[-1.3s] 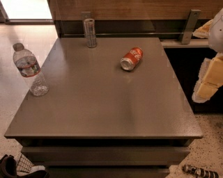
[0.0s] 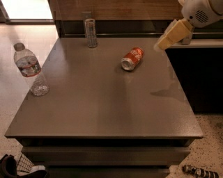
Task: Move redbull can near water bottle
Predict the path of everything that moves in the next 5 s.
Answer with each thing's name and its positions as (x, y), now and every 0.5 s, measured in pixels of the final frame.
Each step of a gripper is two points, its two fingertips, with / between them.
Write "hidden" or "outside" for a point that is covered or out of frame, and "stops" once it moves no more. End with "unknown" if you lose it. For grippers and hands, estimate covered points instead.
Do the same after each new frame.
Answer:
robot gripper: (157, 48)/(179, 1) (140, 43)/(164, 3) (123, 37)/(149, 5) (111, 33)/(137, 7) (105, 31)/(131, 7) (98, 29)/(123, 9) (90, 30)/(114, 13) (83, 31)/(107, 15) (82, 30)/(100, 18) (83, 28)/(93, 21) (83, 27)/(90, 22)

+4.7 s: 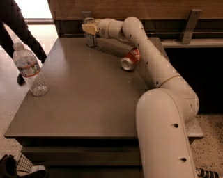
silver redbull can: (91, 32) (90, 32) (89, 32) (92, 28) (92, 26) (86, 31) (78, 42) (70, 55) (59, 67) (59, 74) (59, 77)
robot gripper: (83, 27)/(90, 22) (83, 27)/(89, 22) (82, 27)/(88, 22) (83, 23)/(91, 17) (82, 21)/(91, 14) (75, 26)/(84, 18) (67, 38)/(76, 29) (58, 51)/(68, 41) (46, 63)/(57, 53) (46, 70)/(57, 59) (45, 73)/(56, 63)

